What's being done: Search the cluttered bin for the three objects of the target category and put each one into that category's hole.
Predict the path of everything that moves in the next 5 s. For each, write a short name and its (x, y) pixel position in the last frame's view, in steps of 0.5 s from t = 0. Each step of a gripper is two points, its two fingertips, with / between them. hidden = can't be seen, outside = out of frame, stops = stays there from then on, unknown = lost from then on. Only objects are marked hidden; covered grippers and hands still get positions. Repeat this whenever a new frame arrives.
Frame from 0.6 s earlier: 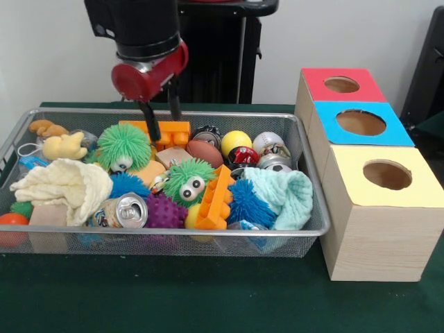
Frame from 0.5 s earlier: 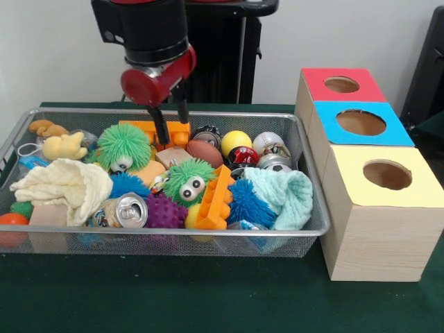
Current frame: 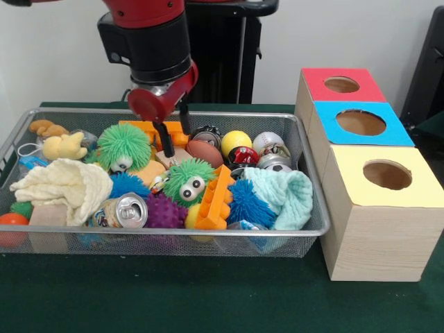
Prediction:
black two-finger robot gripper: (170, 156)/(187, 134) (141, 164)/(159, 141) (119, 171)/(138, 149) (132, 179)/(147, 158) (155, 184)/(165, 162) (171, 190)/(181, 168) (177, 192)/(185, 169) (178, 193)/(185, 169) (172, 192)/(179, 169) (163, 193)/(171, 171) (154, 187)/(160, 173)

